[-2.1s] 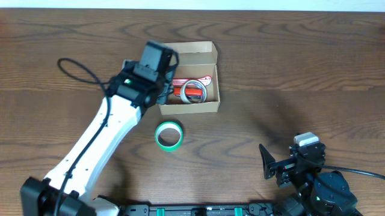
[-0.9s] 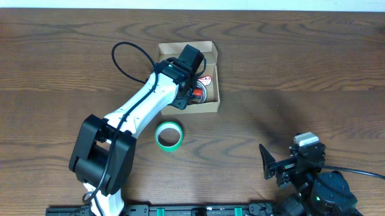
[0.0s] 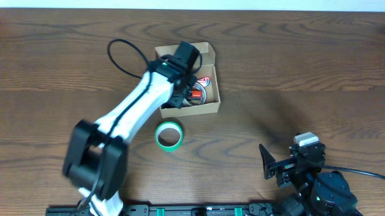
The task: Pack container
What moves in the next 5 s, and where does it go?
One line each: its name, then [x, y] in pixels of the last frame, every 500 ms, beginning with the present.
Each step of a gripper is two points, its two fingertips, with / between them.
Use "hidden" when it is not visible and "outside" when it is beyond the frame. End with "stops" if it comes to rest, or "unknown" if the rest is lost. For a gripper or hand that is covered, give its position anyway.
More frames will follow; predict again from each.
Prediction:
green tape roll: [169, 136] [169, 136] [169, 136] [169, 136] [169, 136] [169, 136] [166, 136] [161, 134] [173, 96] [185, 81] [180, 85]
robot's left gripper: [177, 99]/[187, 83] [136, 135]/[154, 107] [142, 167]/[155, 140] [152, 166]/[166, 140] [160, 159]/[171, 136] [163, 153]/[167, 145] [165, 149]/[165, 149] [156, 148]/[156, 148] [166, 101]/[166, 100] [177, 95]/[178, 94] [169, 94]/[169, 93]

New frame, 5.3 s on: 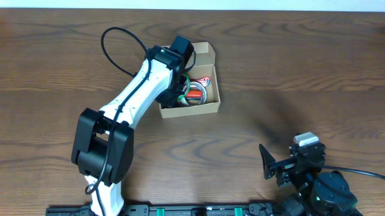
green tape roll: [177, 87] [179, 90] [182, 93] [183, 93] [182, 93] [183, 94] [182, 93] [180, 93] stops
clear tape roll: [193, 94] [197, 93] [201, 93] stops
robot's left gripper: [169, 98]/[169, 97] [169, 99]/[170, 98] [172, 105]/[180, 93] [171, 99]/[180, 86] [177, 94]/[190, 80] [179, 98]/[191, 91] [180, 101]/[184, 99] [174, 105]/[185, 99] [170, 101]/[189, 90] [158, 83]/[185, 65] [149, 79]/[178, 60]

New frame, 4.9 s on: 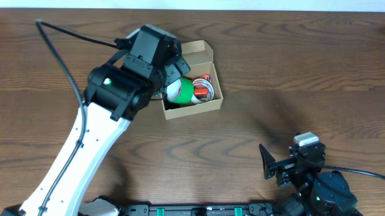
cardboard box with hinged lid: [187, 79] [187, 79] [187, 79] [187, 79] [187, 79] [187, 79] [187, 79] [187, 79] [187, 76] [186, 72] [185, 68]
robot's left gripper: [150, 78]/[179, 59] [145, 86]/[175, 68] [141, 90]/[171, 73] [103, 68]/[124, 42] [112, 63]/[112, 63] [129, 76]/[129, 76] [146, 78]/[146, 78] [156, 72]/[156, 72] [157, 68]/[157, 68] [158, 61]/[158, 60] [158, 60]/[159, 60]
robot's right gripper: [261, 145]/[295, 134] [261, 145]/[295, 134] [257, 131]/[293, 120] [236, 74]/[267, 68] [237, 58]/[237, 58] [234, 63]/[234, 63] [227, 60]/[227, 60] [219, 63]/[219, 63] [210, 52]/[210, 52] [208, 46]/[208, 46] [205, 46]/[205, 46]

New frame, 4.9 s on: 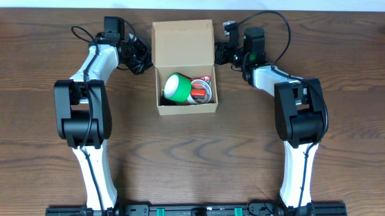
cardboard box with hinged lid: [185, 68] [184, 70] [184, 72] [184, 75] [181, 87] [179, 94] [179, 94] [180, 94] [182, 92] stops
robot's left gripper: [158, 60]/[158, 60] [160, 59]/[160, 59] [156, 49]/[157, 49] [153, 45]/[153, 45] [144, 50]/[144, 50] [133, 60]/[134, 60] [132, 60]/[133, 60] [132, 60]/[132, 60] [116, 59]/[141, 52] [115, 49]/[144, 40] [90, 43]/[129, 39]
robot's right gripper: [205, 46]/[205, 46] [204, 46]/[204, 46] [202, 44]/[202, 44] [203, 40]/[203, 40] [203, 49]/[203, 49] [180, 78]/[180, 78] [177, 97]/[177, 97] [177, 103]/[177, 103] [163, 105]/[187, 90] [190, 87]/[218, 71] [242, 96]/[275, 80]

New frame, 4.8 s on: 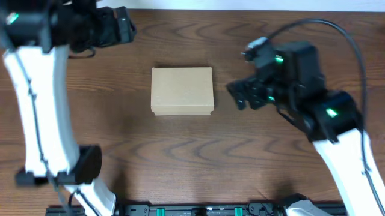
robot's left gripper: [99, 37]/[134, 31] [79, 86]/[121, 84] [67, 160]/[110, 160] [74, 191]/[114, 192] [77, 186]/[115, 185] [78, 186]/[115, 186] [62, 170]/[102, 164] [71, 146]/[108, 139] [82, 149]/[115, 143] [89, 152]/[120, 147] [89, 152]/[119, 148]
robot's right gripper: [228, 85]/[259, 70] [252, 123]/[285, 106] [259, 154]/[292, 137] [266, 166]/[299, 149] [265, 166]/[299, 149] [265, 167]/[299, 149] [265, 167]/[299, 150] [264, 172]/[296, 155] stops

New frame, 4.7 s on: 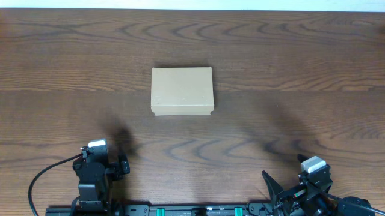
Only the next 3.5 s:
robot's right gripper: [264, 172]/[296, 155] [264, 172]/[296, 155] [268, 163]/[303, 149] [271, 144]/[304, 141] [270, 147]/[301, 148] [264, 148]/[294, 148] stops

